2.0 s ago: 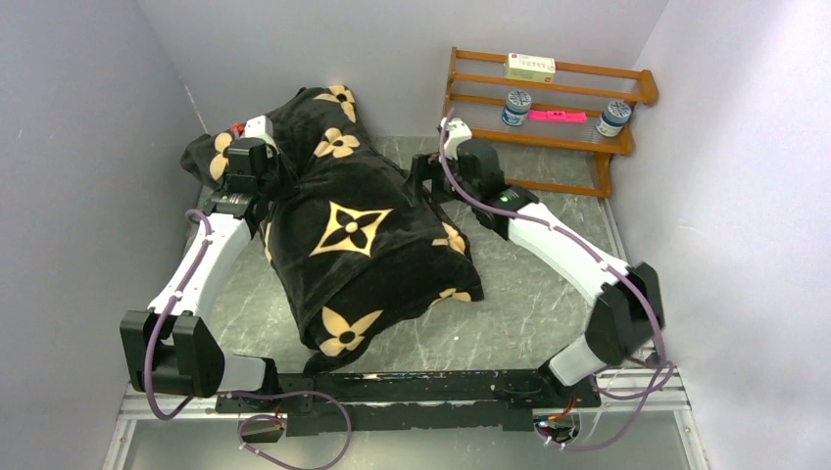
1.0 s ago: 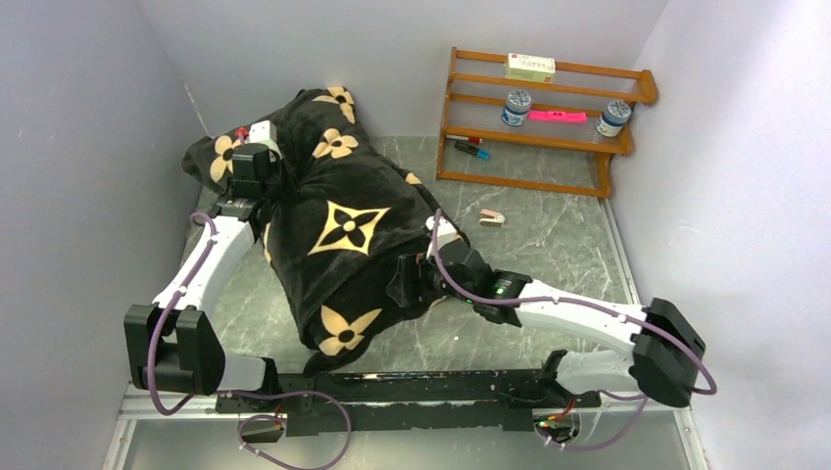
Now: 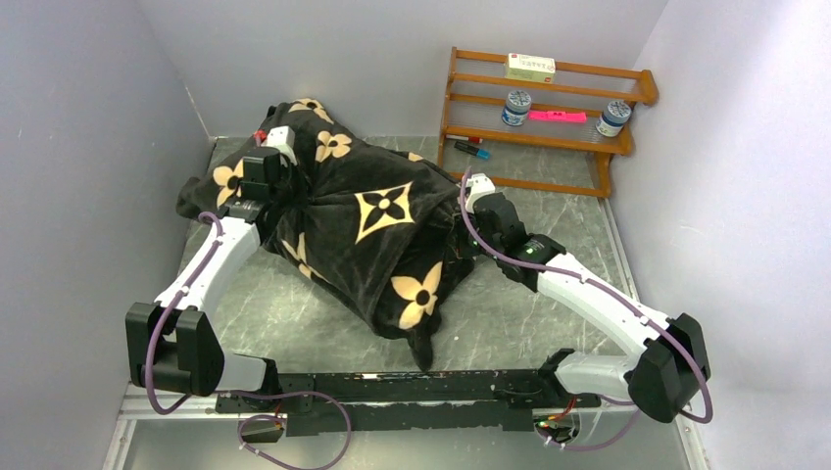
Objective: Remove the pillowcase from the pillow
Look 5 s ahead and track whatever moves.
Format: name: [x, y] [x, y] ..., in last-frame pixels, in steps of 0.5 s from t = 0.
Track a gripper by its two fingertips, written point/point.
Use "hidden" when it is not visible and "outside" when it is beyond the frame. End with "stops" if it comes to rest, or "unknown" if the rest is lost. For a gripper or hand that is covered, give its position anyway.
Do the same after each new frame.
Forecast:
robot's left gripper: [314, 190]/[314, 190] [306, 198]/[329, 197] [330, 200]/[365, 213] [376, 222]/[403, 252] [381, 224]/[410, 253] [361, 213]/[394, 233] [355, 212]/[387, 228] [353, 211]/[385, 227] stops
robot's right gripper: [449, 237]/[450, 237] [449, 246]/[455, 245] [451, 233]/[487, 226] [452, 233]/[486, 228] [440, 240]/[472, 235] [422, 251]/[455, 241] [406, 224]/[443, 217] [416, 229]/[427, 227] [438, 234]/[438, 234] [462, 255]/[462, 255] [441, 239]/[467, 236]

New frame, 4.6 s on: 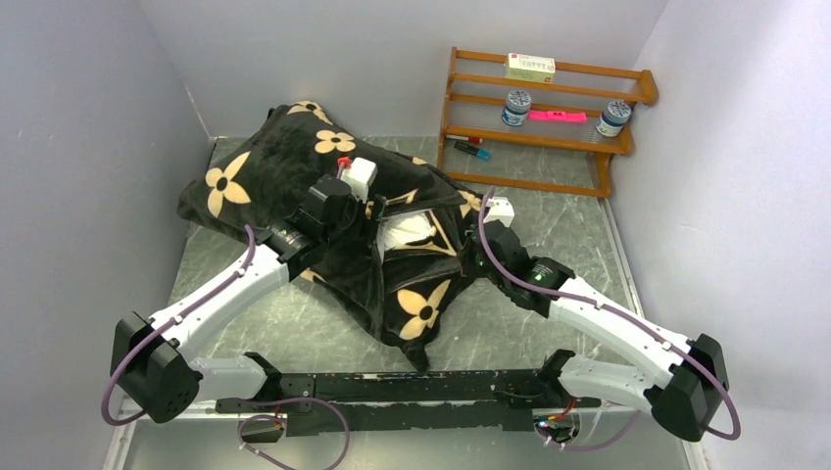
robot's left gripper: [347, 208]/[379, 221] [352, 208]/[383, 223] [354, 209]/[384, 224] [356, 209]/[386, 224] [358, 208]/[388, 223] [363, 210]/[394, 227] [421, 224]/[449, 253] [455, 241]/[483, 264] [438, 239]/[467, 260] [436, 236]/[465, 258] [418, 223]/[448, 245]
robot's right gripper: [462, 255]/[462, 255] [429, 223]/[464, 219] [411, 208]/[448, 203] [439, 226]/[475, 222] [459, 238]/[487, 241] [453, 240]/[470, 243] stops

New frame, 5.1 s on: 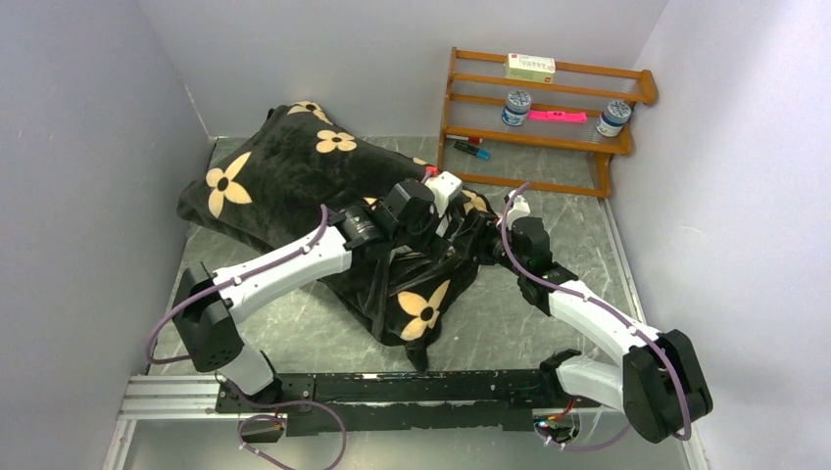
robot's left gripper: [419, 224]/[449, 246] [403, 208]/[437, 223] [403, 213]/[436, 227] [401, 220]/[428, 230] [408, 227]/[411, 228] [406, 227]/[406, 227] [406, 228]/[406, 228] [406, 230]/[408, 231] [415, 230]/[439, 243] [441, 219]/[468, 235] [429, 218]/[458, 235]
robot's right gripper: [451, 240]/[468, 242] [452, 240]/[469, 242] [453, 241]/[471, 243] [449, 236]/[470, 236] [442, 226]/[465, 227] [442, 222]/[457, 222] [467, 232]/[467, 232] [459, 242]/[459, 242] stops

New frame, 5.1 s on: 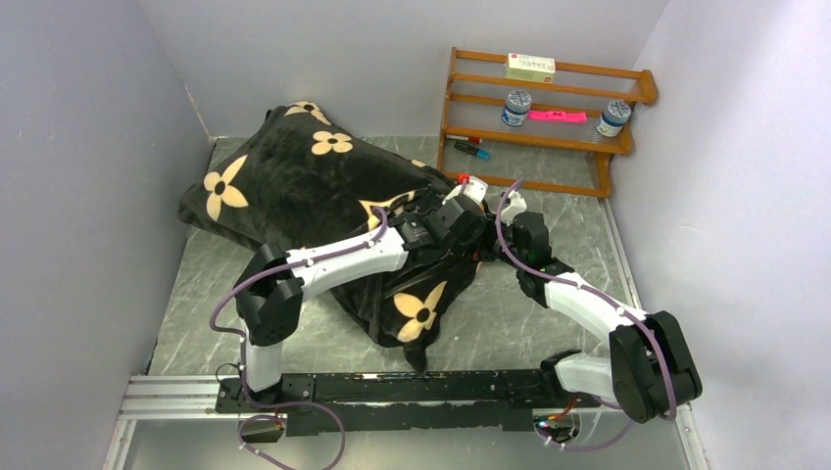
robot's left gripper: [427, 217]/[457, 234] [424, 218]/[453, 235] [434, 228]/[435, 228] [422, 230]/[422, 230] [411, 228]/[412, 228] [404, 231]/[405, 231] [403, 230]/[403, 231] [401, 230]/[402, 230] [399, 229]/[399, 230] [392, 224]/[393, 224] [382, 223]/[382, 223]
robot's right gripper: [458, 240]/[458, 240] [458, 240]/[458, 240] [458, 241]/[458, 241] [466, 239]/[467, 239] [469, 238]/[469, 238] [441, 227]/[457, 223] [429, 215]/[453, 209] [440, 205]/[453, 203] [460, 213]/[461, 213] [472, 218]/[473, 218] [469, 226]/[470, 226]

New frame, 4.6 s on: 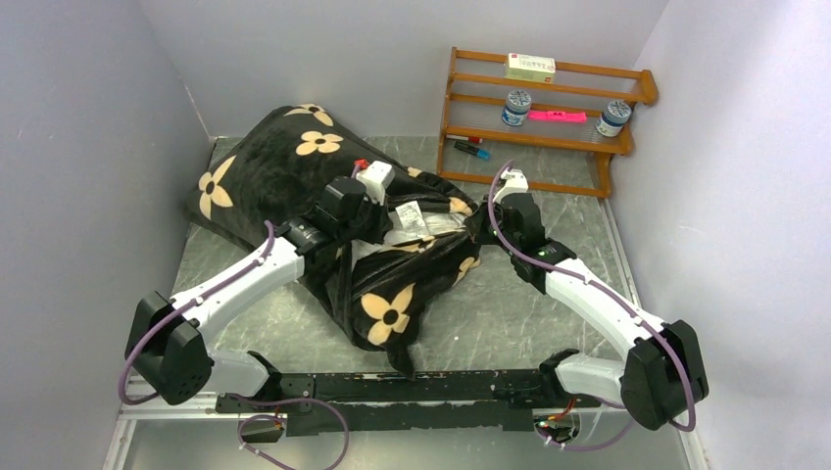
robot's left gripper: [389, 223]/[389, 223] [382, 224]/[382, 224] [383, 226]/[384, 227] [373, 218]/[394, 229] [413, 190]/[437, 209] [419, 220]/[443, 244] [412, 221]/[437, 246] [421, 231]/[423, 233] [410, 225]/[410, 226] [395, 221]/[395, 221] [384, 217]/[384, 217]
robot's right gripper: [471, 222]/[472, 222] [466, 229]/[467, 229] [453, 232]/[453, 232] [432, 234]/[432, 234] [433, 233]/[434, 233] [434, 233]/[434, 233] [434, 234]/[435, 234] [435, 233]/[436, 233] [445, 228]/[446, 228] [453, 228]/[453, 228] [469, 247]/[469, 247]

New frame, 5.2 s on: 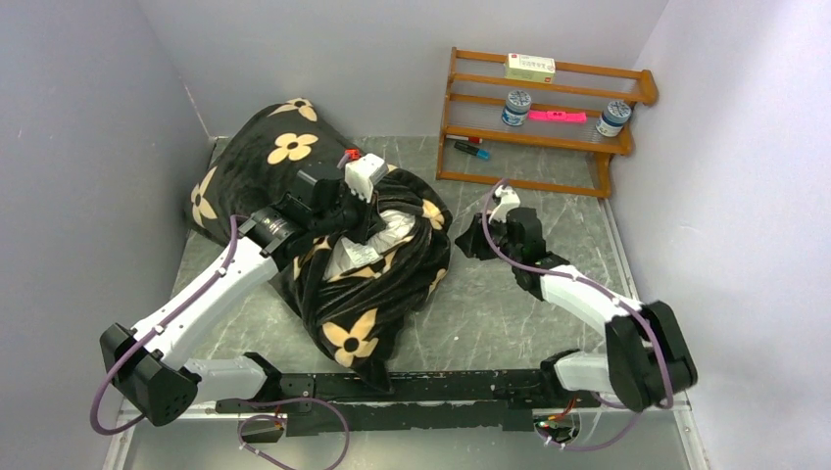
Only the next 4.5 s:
robot's right gripper: [456, 240]/[467, 238] [427, 237]/[444, 224] [427, 229]/[427, 228] [434, 214]/[434, 214] [431, 214]/[435, 214] [437, 208]/[453, 206] [411, 237]/[425, 238] [406, 232]/[412, 233] [417, 234]/[417, 234] [447, 229]/[447, 229]

